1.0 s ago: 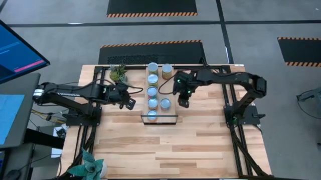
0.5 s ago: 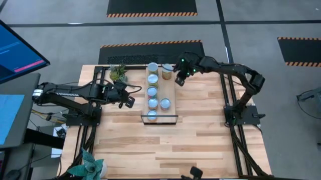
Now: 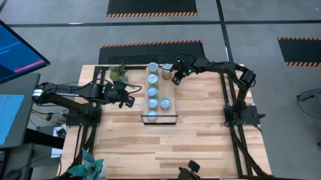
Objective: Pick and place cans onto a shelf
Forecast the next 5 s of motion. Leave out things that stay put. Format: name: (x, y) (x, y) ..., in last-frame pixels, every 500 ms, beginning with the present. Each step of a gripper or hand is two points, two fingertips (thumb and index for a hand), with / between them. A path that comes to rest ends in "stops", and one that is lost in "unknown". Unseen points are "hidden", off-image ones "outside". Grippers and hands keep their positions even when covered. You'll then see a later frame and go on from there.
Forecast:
robot's left gripper: (128, 92)/(129, 93) (128, 92)/(129, 93) (128, 92)/(129, 93) (128, 92)/(129, 93) (128, 92)/(129, 93) (128, 92)/(129, 93) (128, 92)/(129, 93) (128, 98)/(129, 99) (123, 100)/(124, 101) stops
robot's right gripper: (173, 77)/(175, 76) (174, 73)/(175, 71) (173, 70)/(174, 68) (171, 69)/(172, 68) (174, 72)/(176, 70) (171, 75)/(173, 74) (170, 73)/(171, 72) (182, 80)/(183, 79) (191, 89)/(192, 87) (197, 97)/(196, 94) (203, 98)/(203, 95)

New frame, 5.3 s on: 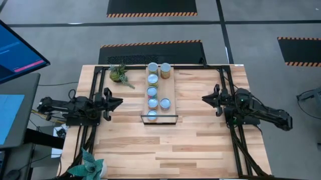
human hand: outside outside outside outside (2, 179)/(14, 170) (2, 179)/(11, 172) (2, 179)/(9, 174) stops

